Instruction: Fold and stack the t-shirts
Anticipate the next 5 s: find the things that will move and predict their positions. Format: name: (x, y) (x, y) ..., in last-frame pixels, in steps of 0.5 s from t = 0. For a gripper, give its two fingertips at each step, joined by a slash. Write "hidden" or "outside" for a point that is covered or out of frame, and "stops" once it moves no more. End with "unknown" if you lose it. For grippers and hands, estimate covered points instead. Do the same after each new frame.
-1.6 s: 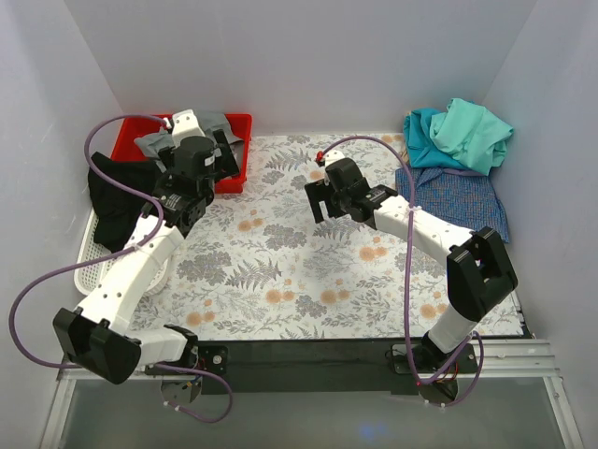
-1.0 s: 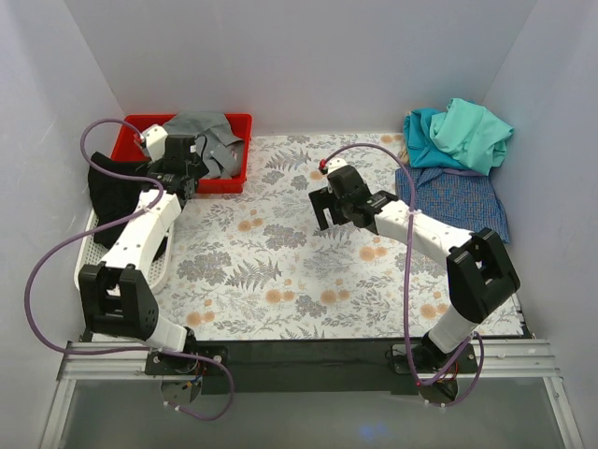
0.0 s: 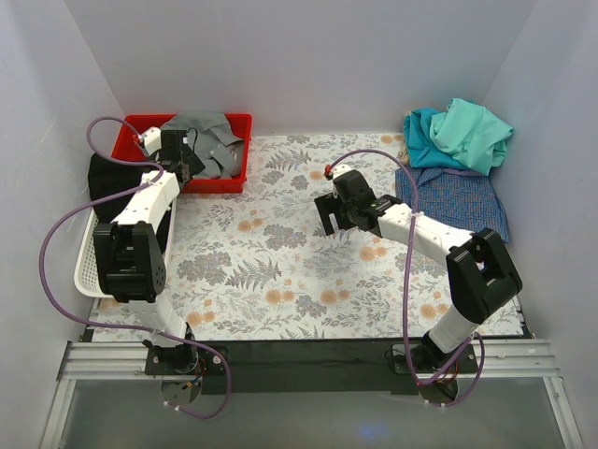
black t-shirt with floral print: (129, 206) (129, 206) (129, 205) (152, 172) (230, 188) (306, 252) (316, 286) (316, 286) (319, 284) (325, 279) (326, 279)
robot's left gripper: (168, 187)/(191, 169) (159, 191)/(180, 172) (163, 183)/(163, 183) (151, 124)/(152, 124) (235, 100)/(235, 100) (302, 249)/(310, 246) (250, 213)/(275, 209) (253, 236)/(277, 232) (266, 237)/(289, 234) (283, 210)/(308, 206) (288, 207)/(306, 204)
robot's right gripper: (326, 225)/(354, 214) (325, 229)/(352, 218) (325, 232)/(352, 221) (324, 233)/(351, 223) (355, 217)/(388, 214) (376, 217)/(411, 218) (343, 249)/(373, 246) (342, 286)/(363, 287) (357, 247)/(357, 247) (386, 227)/(386, 227) (392, 226)/(392, 226)

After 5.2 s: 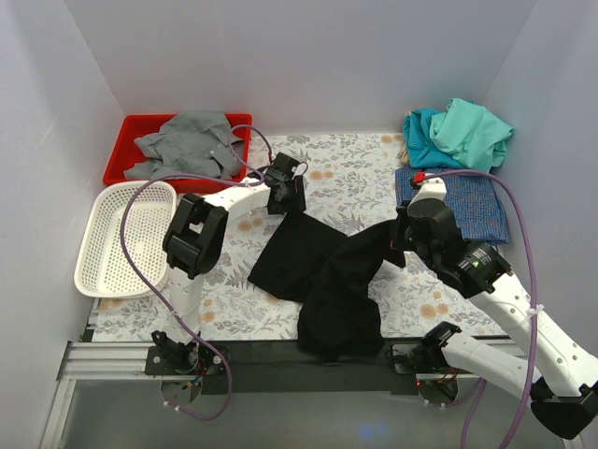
black t-shirt with floral print: (327, 279) (330, 268) (336, 218) (318, 187) (333, 211) (342, 223) (347, 178) (317, 203) (320, 247) (322, 257) (322, 260)
robot's left gripper: (286, 212)/(302, 210) (300, 212)/(300, 212) (279, 140)/(279, 140) (154, 116)/(154, 116) (203, 153)/(203, 153) (225, 142)/(225, 142) (211, 77)/(211, 77) (198, 123)/(198, 123) (214, 221)/(214, 221) (212, 245)/(225, 238) (232, 233)/(249, 224)
robot's right gripper: (391, 227)/(391, 227) (391, 227)/(391, 227) (402, 211)/(402, 211) (472, 141)/(472, 141) (459, 174)/(459, 174) (446, 181)/(446, 181) (444, 108)/(444, 108) (400, 178)/(400, 178) (392, 261)/(392, 261) (401, 282)/(413, 286) (367, 249)/(380, 251)

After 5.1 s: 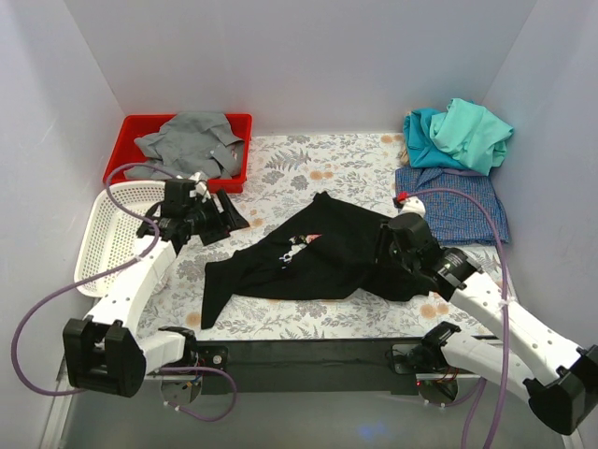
black t-shirt with floral print: (322, 260) (322, 260) (322, 260) (323, 266) (334, 278) (335, 279) (335, 279) (319, 268) (296, 250) (287, 243) (287, 243)
robot's left gripper: (233, 233)/(249, 224) (262, 228)/(278, 222) (266, 225)/(281, 219) (266, 223)/(281, 217) (273, 214)/(288, 209) (322, 228)/(339, 231) (320, 219)/(331, 224) (306, 212)/(306, 212) (226, 186)/(227, 186) (251, 190)/(260, 188) (248, 184)/(258, 182)
robot's right gripper: (367, 249)/(380, 250) (337, 236)/(351, 235) (332, 249)/(334, 248) (342, 250)/(342, 250) (365, 292)/(380, 294) (376, 268)/(401, 272) (386, 267)/(410, 273) (379, 267)/(405, 273) (360, 275)/(388, 275) (319, 213)/(343, 210) (292, 190)/(314, 186)

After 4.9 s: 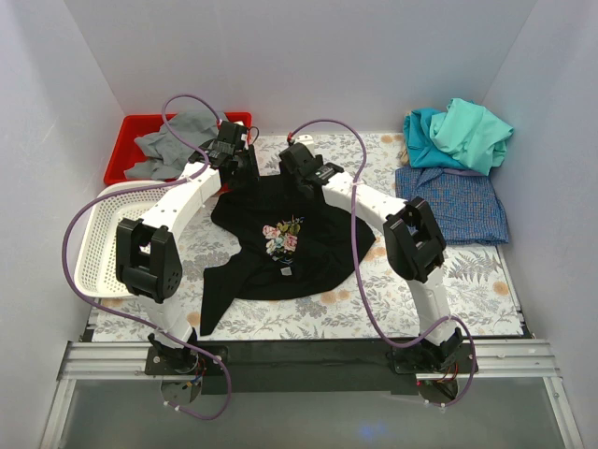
black t-shirt with floral print: (287, 243) (287, 243) (287, 243) (289, 243) (292, 244) (293, 244) (293, 242) (291, 242) (290, 199) (323, 253) (322, 282)
robot's left gripper: (248, 184)/(258, 182) (244, 184)/(261, 181) (242, 186)/(261, 182) (250, 182)/(269, 178) (294, 169)/(311, 167) (324, 189)/(343, 192) (333, 190)/(348, 196) (324, 182)/(324, 182) (238, 87)/(238, 87) (204, 150)/(204, 150) (168, 234)/(168, 234)
robot's right gripper: (292, 190)/(314, 186) (301, 204)/(320, 198) (324, 216)/(324, 216) (360, 221)/(360, 221) (400, 273)/(400, 273) (403, 275)/(403, 275) (399, 272)/(399, 272) (404, 264)/(404, 264) (436, 224)/(436, 224) (478, 191)/(478, 191) (534, 184)/(534, 184)

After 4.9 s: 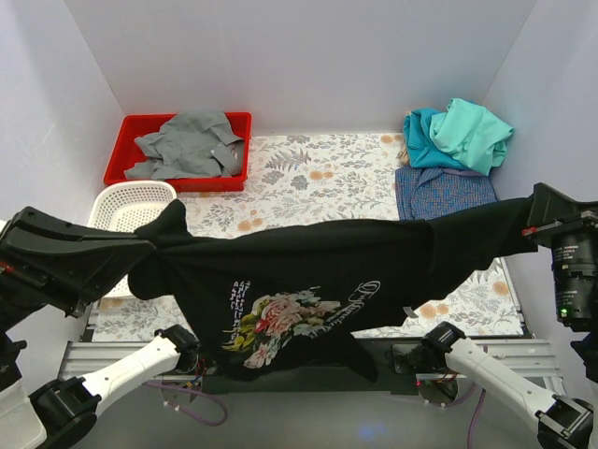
black t-shirt with floral print: (322, 283) (318, 276) (314, 269) (311, 266) (311, 268) (311, 268) (309, 267) (308, 265) stops
robot's left gripper: (162, 228)/(162, 228) (260, 190)/(260, 190) (233, 177)/(236, 176) (242, 164)/(256, 159) (275, 203)/(288, 199) (274, 231)/(286, 227) (263, 220)/(276, 217) (250, 223)/(263, 220) (239, 238)/(253, 235) (228, 247)/(242, 244) (222, 239)/(237, 235)
robot's right gripper: (533, 179)/(533, 179) (420, 164)/(420, 164) (397, 141)/(397, 141) (395, 117)/(413, 118) (395, 200)/(413, 203) (383, 259)/(398, 264) (381, 282)/(396, 288) (380, 285)/(384, 286) (401, 247)/(401, 247) (363, 230)/(364, 230) (376, 246)/(397, 246)

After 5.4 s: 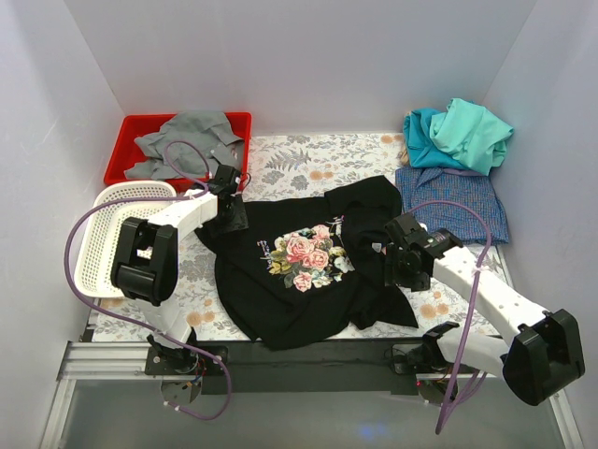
robot's left gripper: (227, 236)/(242, 233) (231, 235)/(245, 231) (231, 233)/(246, 230) (234, 233)/(249, 229) (235, 234)/(249, 231) (230, 234)/(244, 231) (238, 218)/(252, 213) (235, 223)/(249, 218) (228, 223)/(243, 217) (224, 224)/(239, 219) (217, 224)/(232, 218)
robot's right gripper: (389, 288)/(411, 290) (388, 297)/(410, 299) (396, 301)/(396, 301) (406, 297)/(406, 297) (416, 311)/(416, 311) (417, 264)/(447, 282) (391, 212)/(420, 221) (369, 183)/(391, 188) (367, 179)/(387, 183) (371, 184)/(384, 186) (378, 181)/(378, 181)

